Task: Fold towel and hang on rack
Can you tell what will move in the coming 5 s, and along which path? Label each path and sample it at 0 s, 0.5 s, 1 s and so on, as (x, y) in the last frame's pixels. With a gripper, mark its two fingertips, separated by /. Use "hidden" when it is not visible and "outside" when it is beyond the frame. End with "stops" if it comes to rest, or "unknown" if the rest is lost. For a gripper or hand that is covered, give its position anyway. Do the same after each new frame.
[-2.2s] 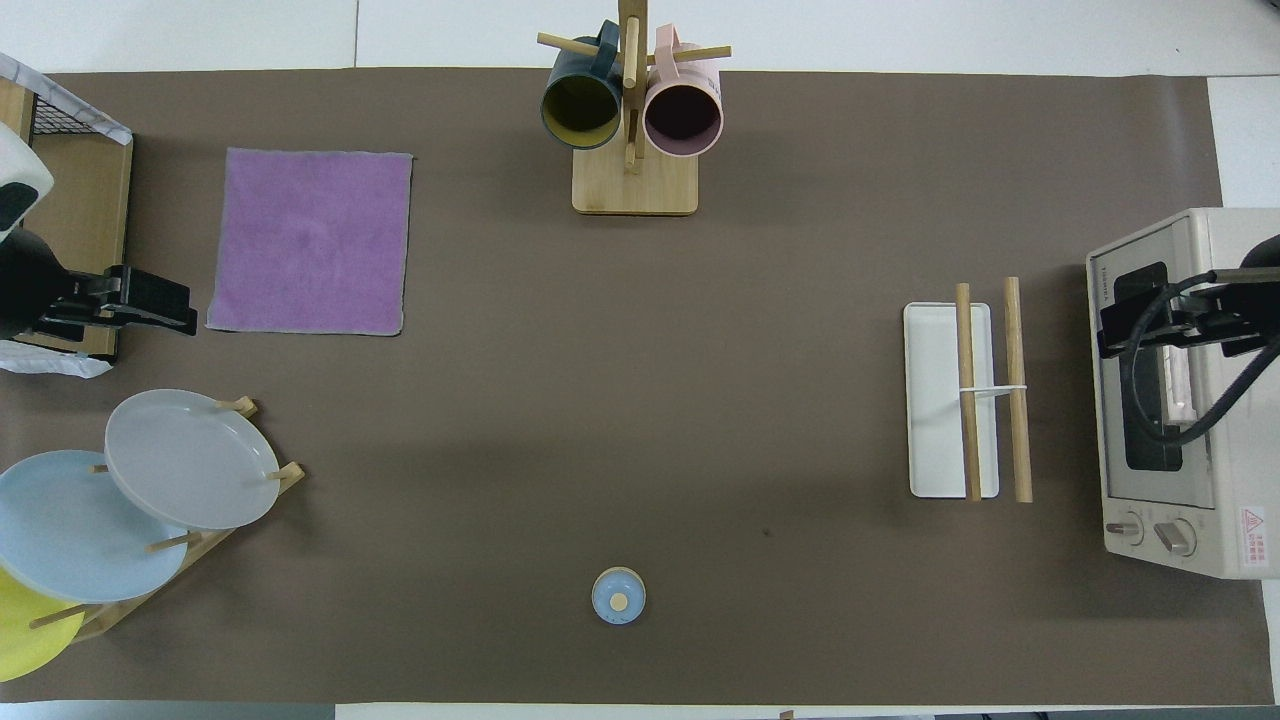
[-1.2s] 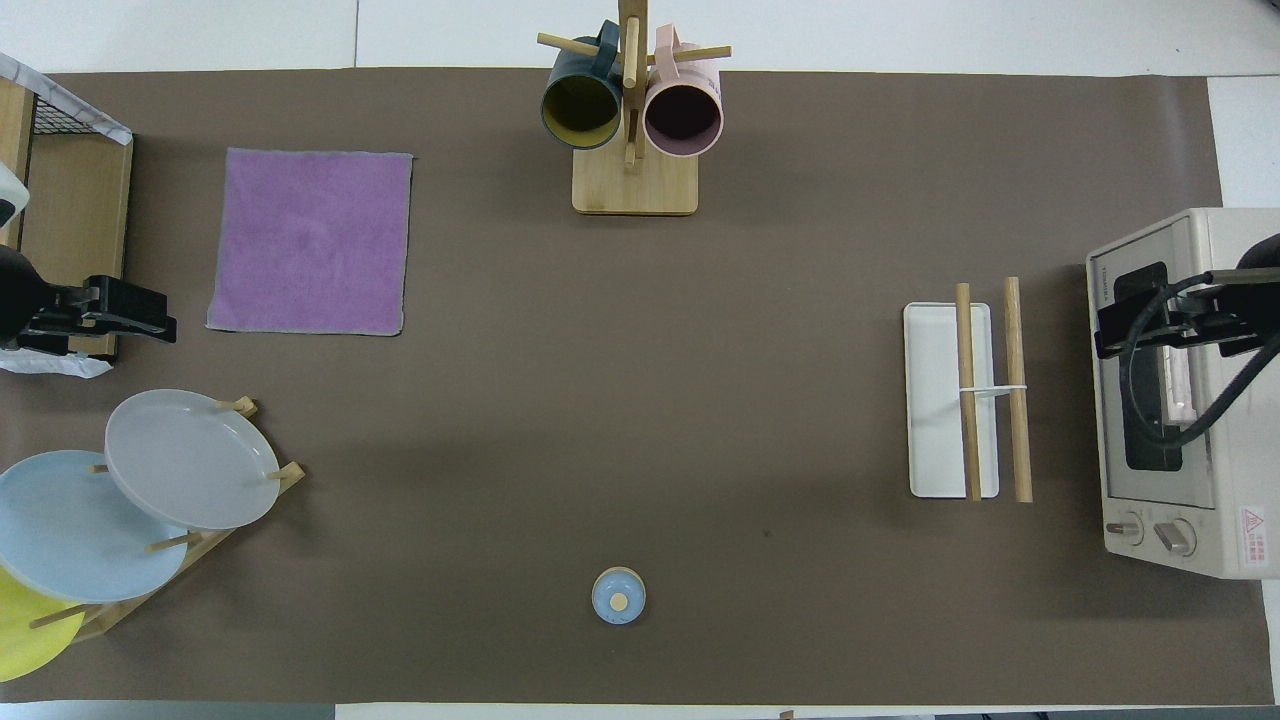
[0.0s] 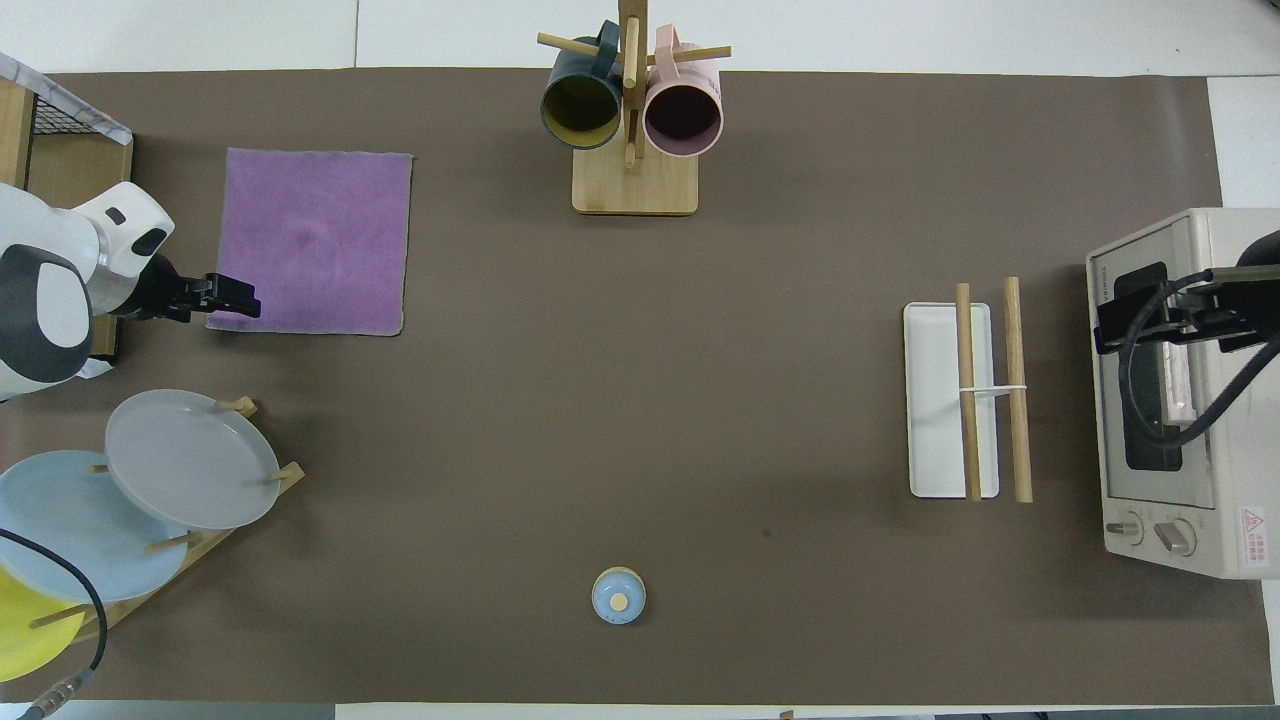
purple and gray towel: (312, 242) (312, 242) (312, 242) (312, 242) (313, 242) (314, 242) (316, 240) (341, 234) (389, 240) (412, 256) (412, 256)
robot's left gripper: (256, 307)/(192, 311) (247, 301)/(185, 306) (244, 303)/(200, 307) (229, 303)/(217, 305) (230, 303)/(228, 303) (234, 297)/(233, 297) (237, 284)/(236, 284) (297, 262)/(296, 262) (420, 321)/(411, 316) (389, 314)/(330, 293) (346, 290)/(284, 283)

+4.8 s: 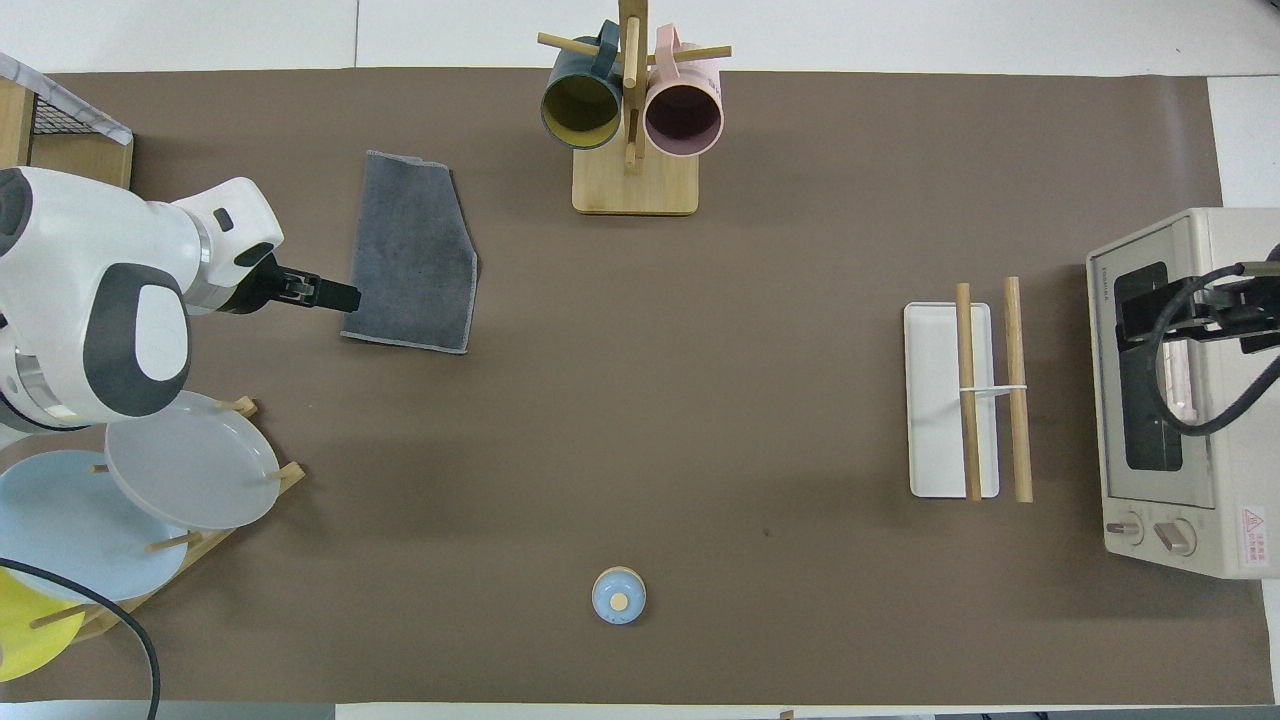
purple and gray towel: (412, 256) (412, 256) (412, 256) (412, 256) (418, 256) (414, 252) (398, 240) (412, 246) (445, 248) (525, 266) (599, 276)
robot's left gripper: (350, 297)/(284, 283) (362, 272)/(307, 274) (373, 270)/(320, 275) (387, 276)/(340, 280) (390, 289)/(373, 290) (379, 284)/(375, 285) (364, 246)/(361, 248) (384, 217)/(381, 221) (407, 202)/(406, 209) (509, 221)/(510, 228) (562, 241)/(565, 248)
robot's right gripper: (1238, 336)/(1120, 335) (1238, 336)/(1120, 335) (1238, 336)/(1120, 335) (1237, 336)/(1120, 335) (1237, 336)/(1120, 335) (1237, 336)/(1120, 335) (1237, 336)/(1120, 335) (1185, 333)/(1075, 338) (988, 339)/(910, 287) (731, 336)/(705, 229) (666, 317)/(669, 199)

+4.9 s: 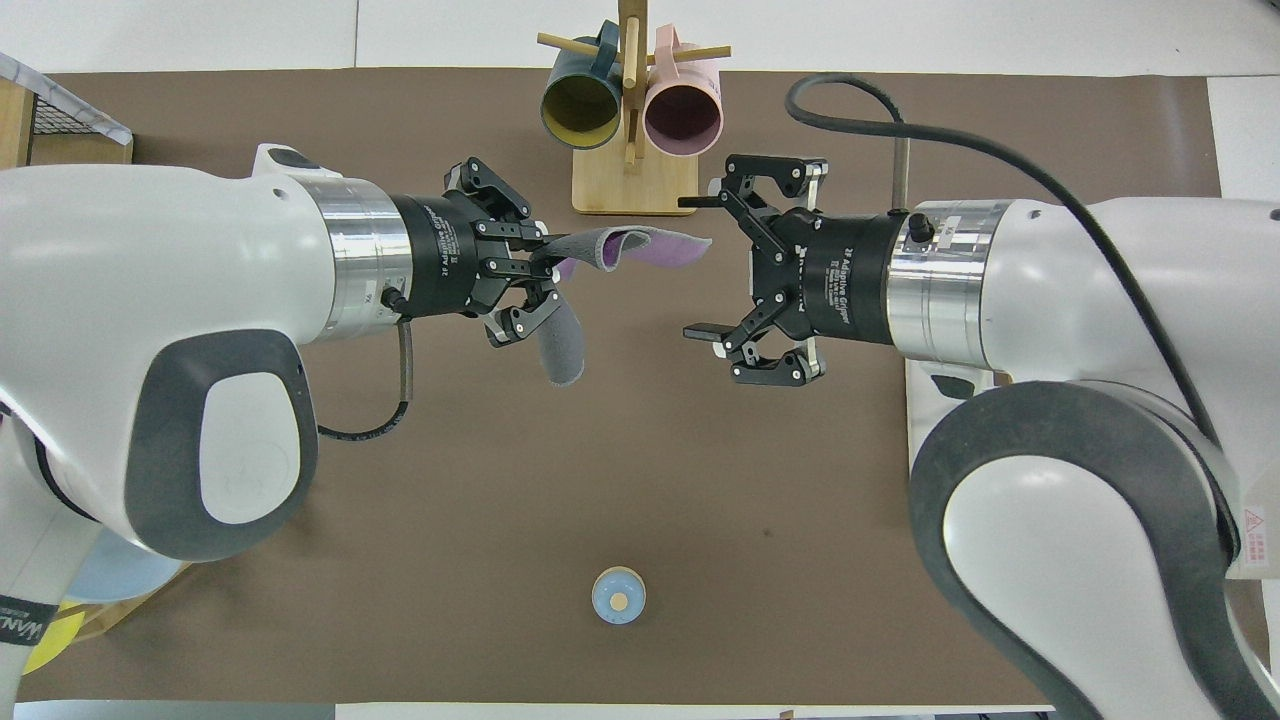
purple and gray towel: (600, 278) (595, 272) (591, 278) (586, 279) (596, 291) (683, 338) (826, 343) (871, 351) (943, 358) (997, 364) (1002, 366)
robot's left gripper: (563, 243)/(565, 250) (571, 245)/(573, 251) (571, 244)/(573, 251) (565, 237)/(568, 244) (554, 212)/(584, 299) (466, 218)/(474, 320) (315, 244)/(283, 331) (236, 280)/(167, 335) (163, 308)/(62, 331) (185, 343)/(79, 353) (185, 328)/(81, 337)
robot's right gripper: (669, 315)/(672, 197) (627, 303)/(630, 193) (590, 276)/(591, 209) (592, 243)/(592, 239) (592, 267)/(591, 264) (710, 337)/(707, 336) (852, 336)/(849, 336) (949, 343)/(946, 344) (1027, 351)/(1024, 353) (1092, 364)/(1089, 365) (1091, 363)/(1082, 368)

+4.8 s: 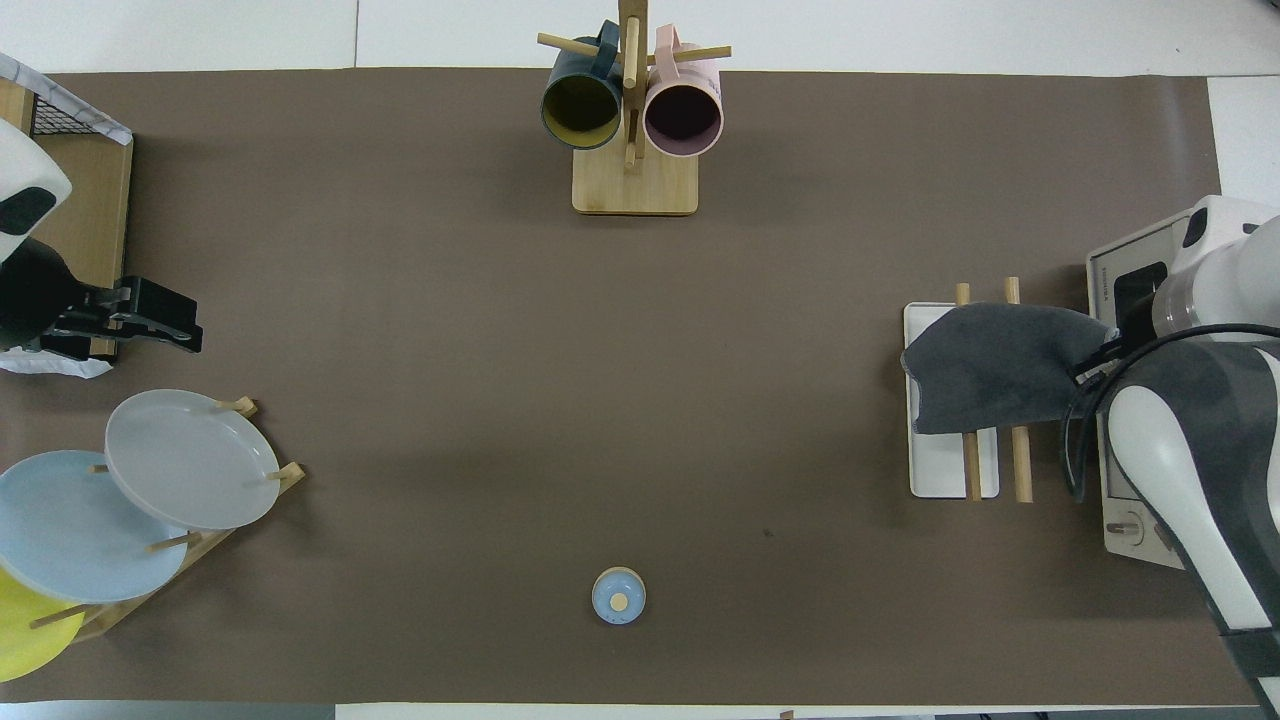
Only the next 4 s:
robot's right gripper: (1089, 365)/(1086, 366) (1109, 354)/(1071, 373) (1170, 325)/(1081, 369) (1211, 337)/(1102, 361) (1218, 354)/(1105, 369) (1227, 343)/(1116, 355) (1228, 342)/(1117, 351) (1241, 341)/(1129, 348) (1243, 338)/(1131, 345)

